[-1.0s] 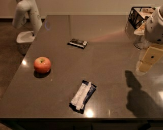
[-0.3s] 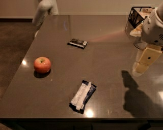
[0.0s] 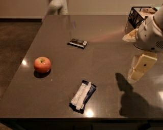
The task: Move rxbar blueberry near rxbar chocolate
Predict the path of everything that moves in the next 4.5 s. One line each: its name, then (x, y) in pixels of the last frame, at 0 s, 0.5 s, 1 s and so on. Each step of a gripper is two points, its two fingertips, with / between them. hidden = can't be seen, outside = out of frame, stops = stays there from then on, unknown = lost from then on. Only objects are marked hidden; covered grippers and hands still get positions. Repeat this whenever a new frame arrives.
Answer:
blue and white snack bar: (83, 97) (83, 97) (83, 97) (83, 97) (83, 97) (83, 97) (83, 96) (84, 93) (86, 91) (86, 91)
robot gripper: (123, 39)/(131, 82) (101, 50)/(118, 97) (85, 61)/(108, 105) (71, 72)/(100, 110) (67, 80)/(100, 114) (69, 83)/(97, 113) (72, 86)/(89, 106) (78, 86)/(85, 94) (81, 79)/(84, 82) (81, 74)/(84, 77)

